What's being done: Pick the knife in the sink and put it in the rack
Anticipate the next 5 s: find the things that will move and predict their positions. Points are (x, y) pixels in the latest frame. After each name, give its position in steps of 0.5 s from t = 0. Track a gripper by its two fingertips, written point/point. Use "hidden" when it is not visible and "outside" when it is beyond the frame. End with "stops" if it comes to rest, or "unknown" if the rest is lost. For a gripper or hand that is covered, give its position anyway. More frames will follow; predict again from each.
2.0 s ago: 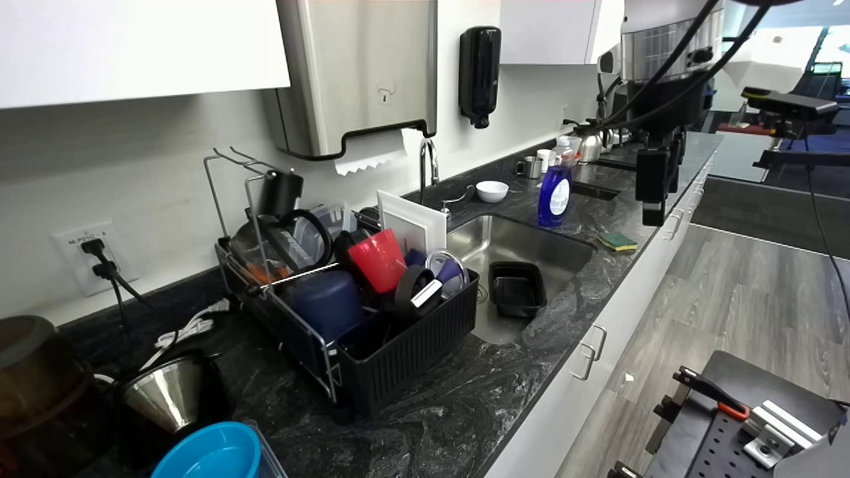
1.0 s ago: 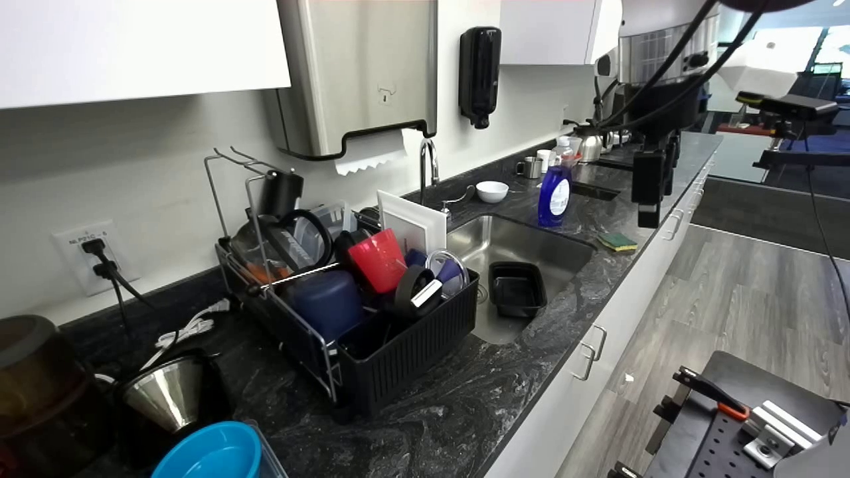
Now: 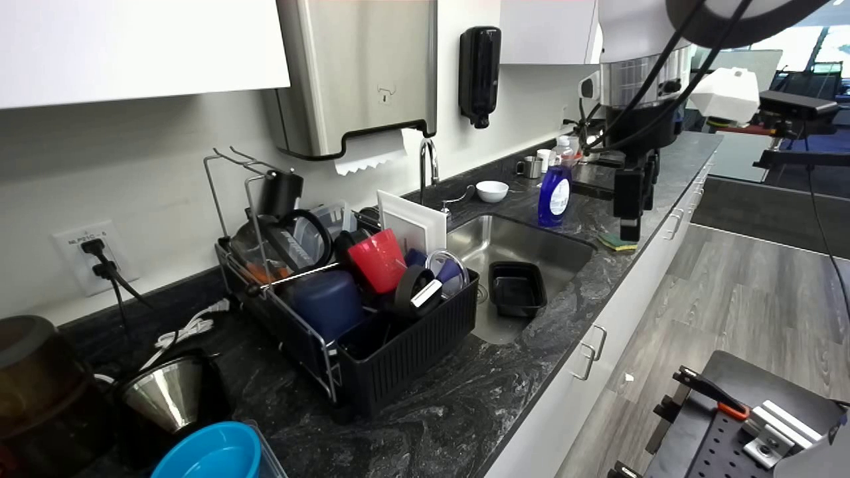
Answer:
gripper: (640, 208)/(628, 237) (597, 238)/(589, 264) (567, 244)/(570, 268) (530, 248)/(535, 270) (525, 248)/(530, 270) (515, 243)/(522, 263) (487, 254)/(504, 272) (479, 265)/(502, 281) (467, 261)/(493, 277) (464, 259)/(489, 275) (461, 260)/(486, 276)

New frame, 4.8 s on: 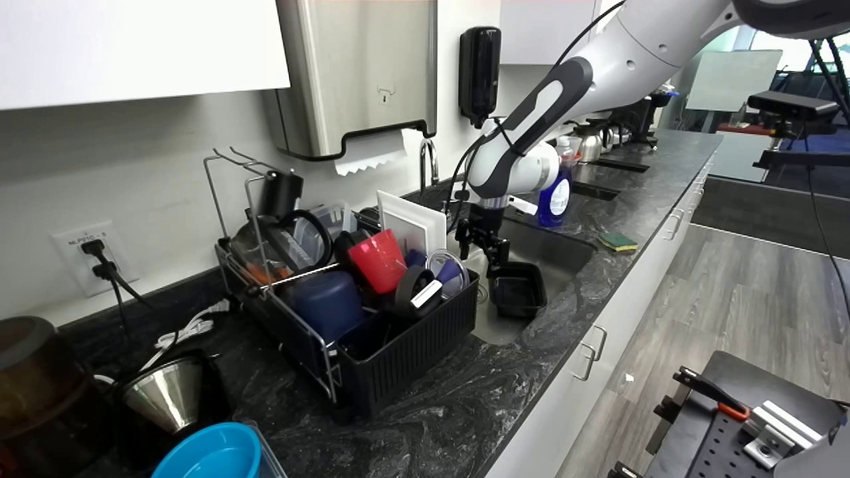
gripper: (464, 259)/(488, 276) (452, 267)/(478, 283) (448, 277)/(478, 293) (444, 285)/(474, 300) (437, 291)/(467, 305) (431, 295)/(461, 309) (433, 304)/(464, 315) (433, 310)/(465, 316) (428, 308)/(460, 313) stops

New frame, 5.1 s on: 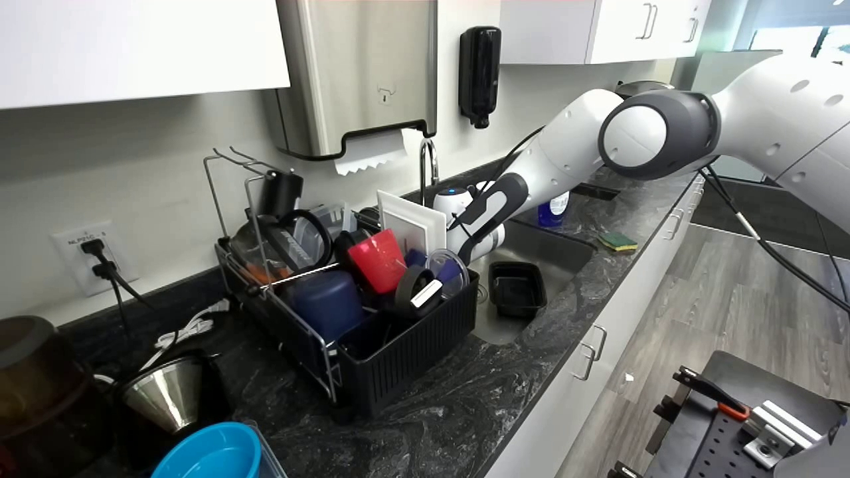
metal knife: hidden hidden hidden hidden hidden hidden hidden (465, 263) (475, 265) (483, 265) (487, 265)
gripper: (434, 311)/(453, 313) (441, 311)/(445, 311) (438, 300)/(442, 301) (434, 281)/(438, 282) (439, 279)/(443, 280) (439, 269)/(443, 271) (446, 262)/(450, 264) (458, 265)/(462, 267) (466, 266)/(471, 269) (475, 264)/(480, 267) (478, 264)/(483, 267)

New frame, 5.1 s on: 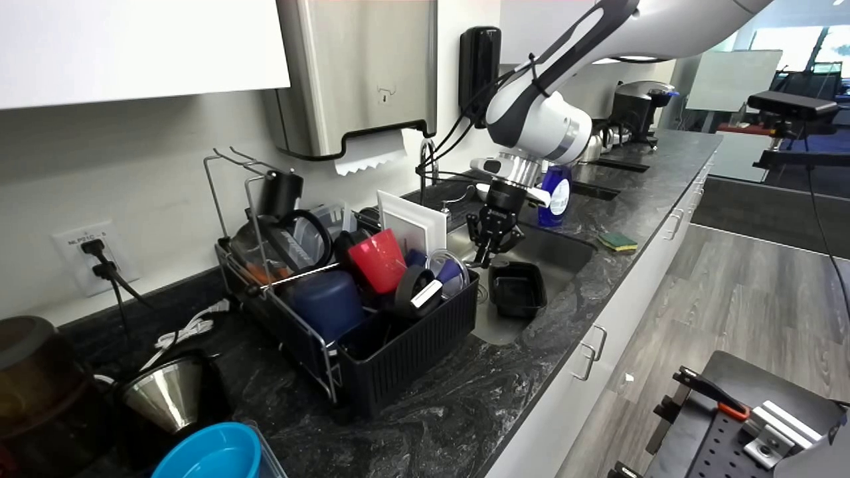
metal knife: (487, 266) (485, 277) (480, 279) (479, 280) (480, 279) (487, 271) (494, 269) (491, 273) (485, 258) (495, 247) (495, 231)
gripper: (478, 265)/(483, 267) (477, 279)/(482, 281) (472, 284)/(477, 286) (473, 284)/(478, 286) (473, 284)/(478, 286) (479, 267)/(484, 268) (489, 271)/(495, 272) (487, 277)/(493, 278) (480, 259)/(486, 261) (495, 250)/(501, 252) (495, 233)/(501, 236)

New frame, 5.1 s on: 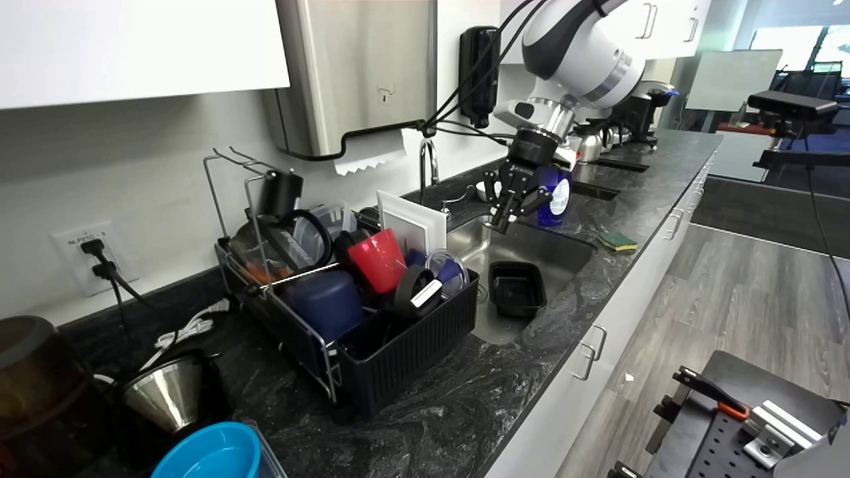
metal knife: (495, 228) (488, 216) (479, 210) (468, 209) (457, 190) (452, 179) (456, 180) (457, 181) (457, 181) (457, 180) (456, 170)
gripper: (494, 230)/(500, 233) (486, 218)/(493, 221) (474, 209)/(481, 213) (462, 206)/(469, 208) (450, 186)/(457, 188) (440, 172)/(447, 174) (449, 173)/(455, 175) (449, 174)/(455, 176) (449, 174)/(455, 176) (449, 174)/(455, 176) (446, 164)/(452, 165)

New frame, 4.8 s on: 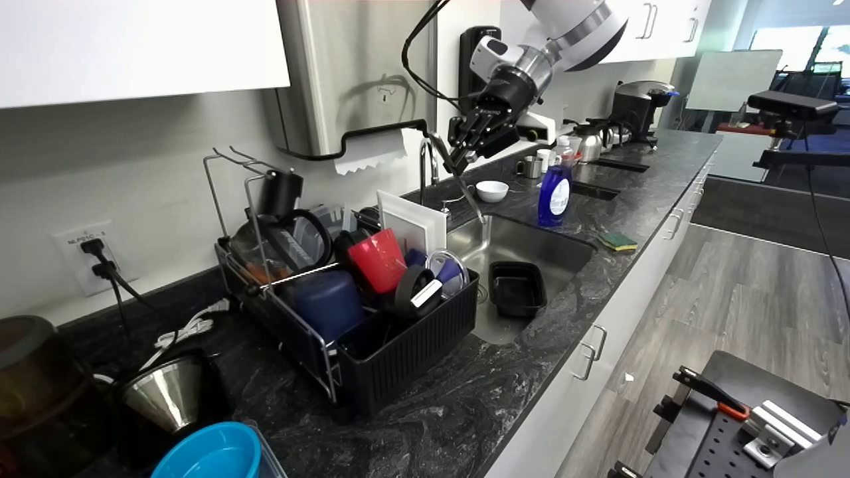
metal knife: (457, 178) (454, 158) (448, 168) (448, 183) (447, 197) (438, 208) (435, 220) (438, 230) (443, 239) (448, 244) (452, 246)
gripper: (448, 172)/(454, 174) (445, 151)/(452, 152) (439, 159)/(446, 161) (437, 171)/(445, 173) (437, 191)/(444, 193) (425, 196)/(430, 198) (417, 199)/(422, 201) (424, 214)/(429, 216) (431, 223)/(436, 225) (438, 227)/(442, 229) (445, 230)/(449, 233)

